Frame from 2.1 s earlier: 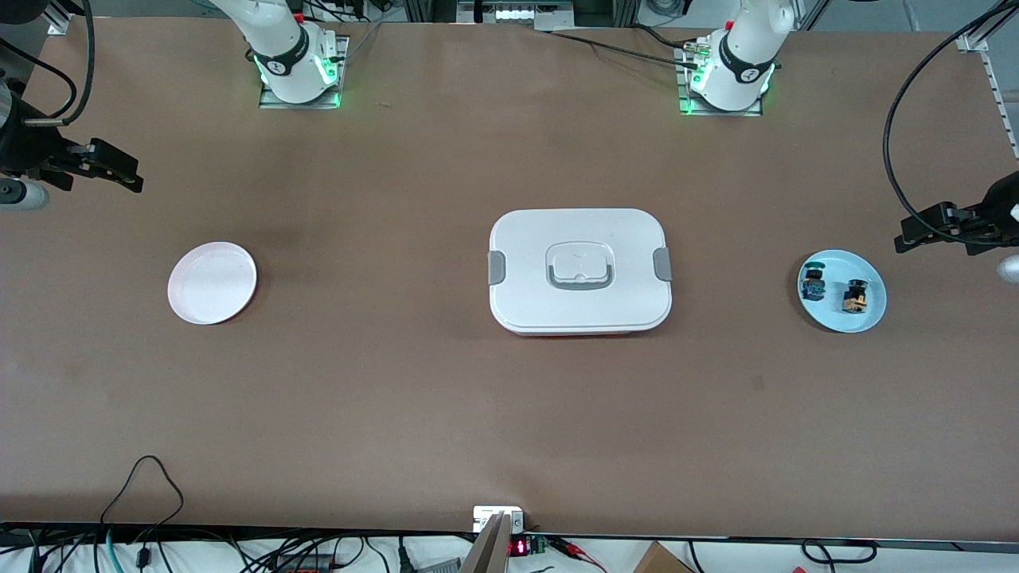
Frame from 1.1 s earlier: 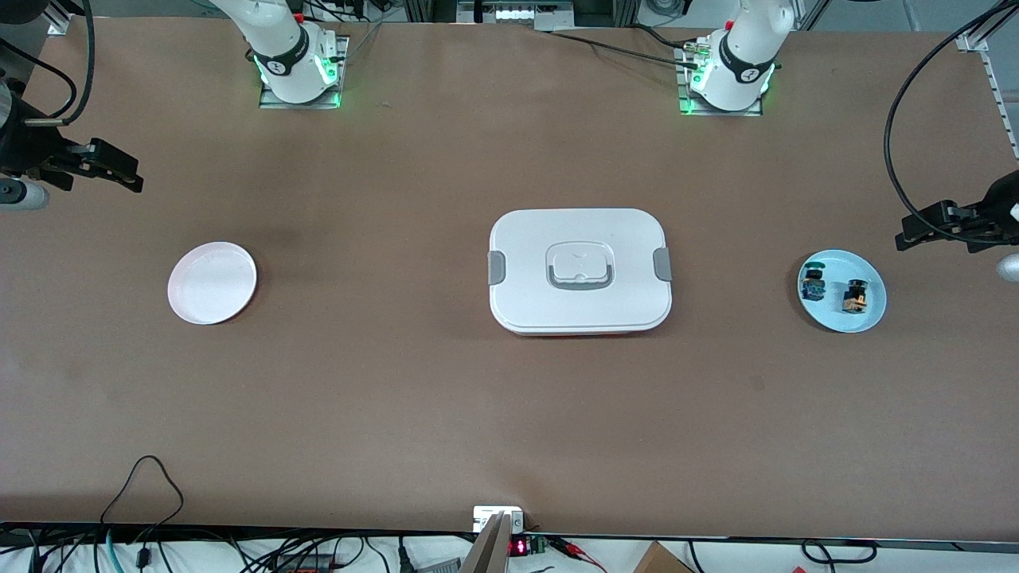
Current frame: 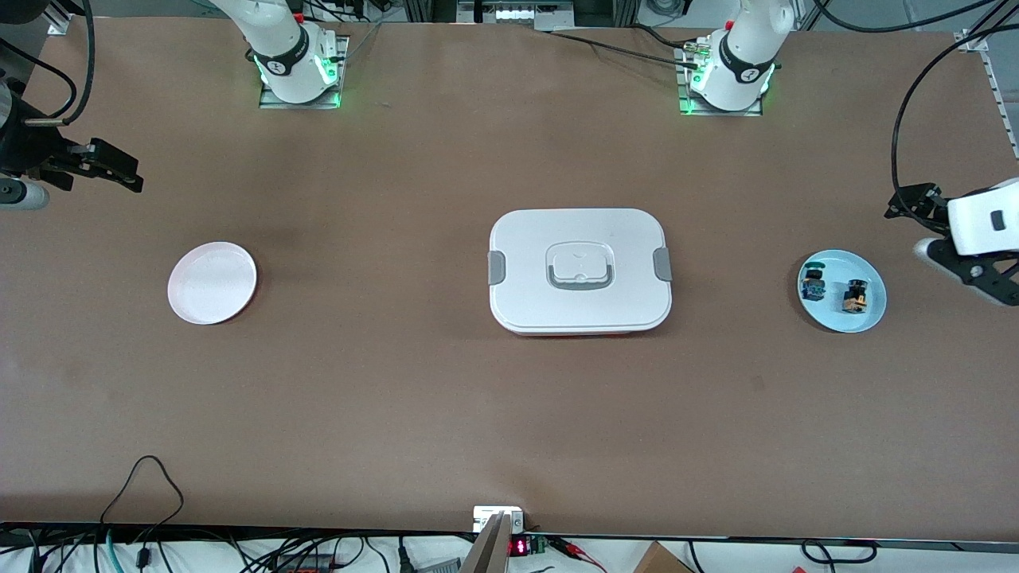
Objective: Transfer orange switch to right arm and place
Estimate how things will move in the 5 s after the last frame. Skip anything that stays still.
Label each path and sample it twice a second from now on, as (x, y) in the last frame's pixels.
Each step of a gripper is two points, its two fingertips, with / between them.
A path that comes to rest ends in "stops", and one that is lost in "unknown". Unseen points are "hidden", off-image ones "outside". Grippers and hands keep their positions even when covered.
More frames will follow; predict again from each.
robot's left gripper: (891, 213)/(941, 245) (898, 246)/(928, 287) (888, 266)/(900, 312) (880, 275)/(879, 318) (871, 276)/(868, 317) (863, 279)/(860, 319) (858, 282)/(857, 321) (861, 285)/(858, 324) stops

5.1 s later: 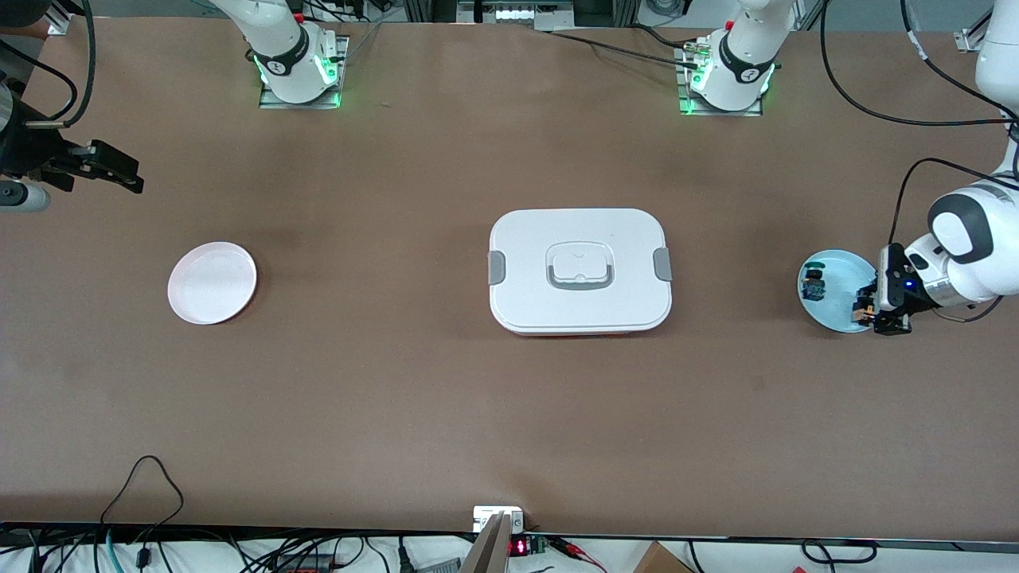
orange and black switch: (863, 306) (873, 308) (799, 296) (662, 271) (520, 241) (431, 210) (346, 180) stops
robot's left gripper: (864, 294)/(864, 323) (884, 303)/(884, 336) (818, 289)/(820, 328) (659, 236)/(647, 283) (520, 217)/(509, 268) (391, 181)/(392, 235) (341, 159)/(350, 211) stops
robot's right gripper: (75, 189)/(138, 191) (75, 189)/(138, 191) (106, 184)/(162, 182) (183, 183)/(221, 172) (257, 181)/(267, 161) (292, 192)/(280, 181) (311, 188)/(295, 197) (333, 181)/(317, 197) (340, 185)/(323, 200) (353, 179)/(338, 192) (358, 179)/(343, 190)

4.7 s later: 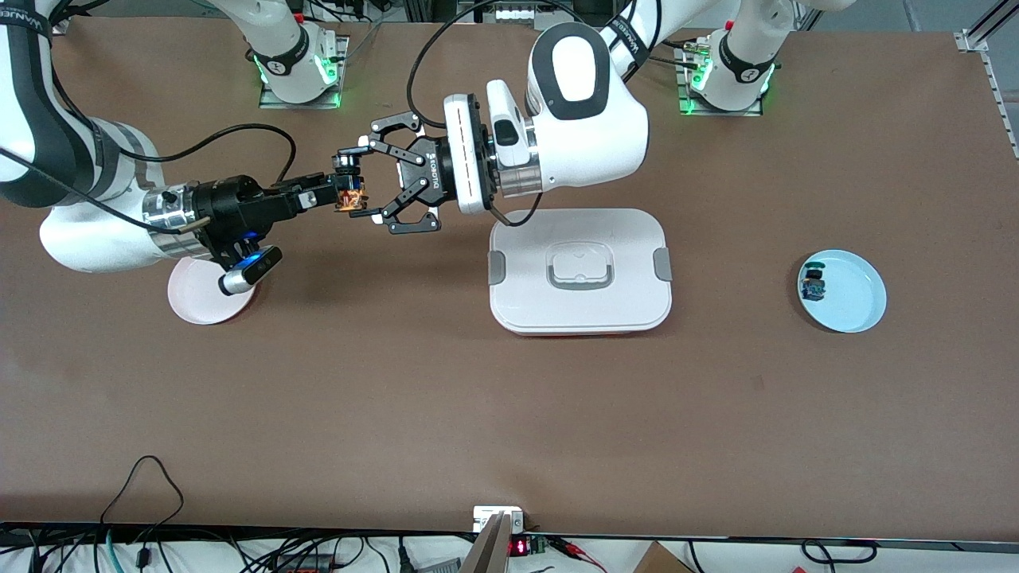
orange and black switch: (347, 181) (347, 181) (347, 181) (339, 181) (330, 180) (319, 179) (297, 171) (257, 186) (220, 220) (203, 247) (198, 264)
robot's left gripper: (340, 160)/(350, 214) (340, 160)/(350, 214) (340, 160)/(350, 214) (352, 160)/(367, 233) (484, 255)/(504, 335) (710, 346)/(717, 419) (807, 343)/(827, 411) (846, 303)/(871, 370) (812, 206)/(881, 246) (835, 204)/(903, 216) (844, 199)/(908, 208)
robot's right gripper: (354, 179)/(339, 193) (360, 179)/(350, 187) (359, 180)/(351, 185) (361, 183)/(354, 188) (354, 182)/(346, 187) (329, 179)/(324, 181) (302, 172)/(306, 169) (256, 185)/(266, 178) (207, 226)/(219, 215) (192, 259)/(201, 243) (186, 277)/(193, 261)

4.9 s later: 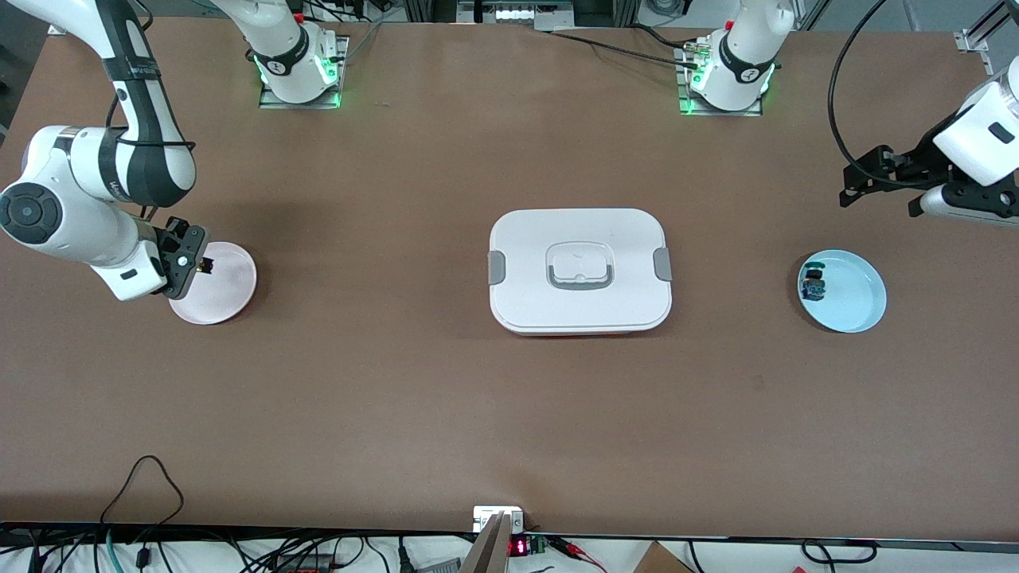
orange and black switch: (197, 263) (202, 268) (206, 272) (210, 274) stops
robot's left gripper: (844, 202)/(908, 211) (860, 200)/(926, 207) (872, 206)/(941, 211) (874, 214)/(943, 218) stops
robot's right gripper: (187, 275)/(194, 258) (189, 280)/(195, 264) (199, 284)/(204, 269) (208, 287)/(214, 272) (202, 295)/(213, 266) (164, 293)/(185, 253) (145, 287)/(180, 251) (154, 255)/(198, 239) (137, 228)/(190, 219) (72, 240)/(135, 236) (56, 208)/(120, 209)

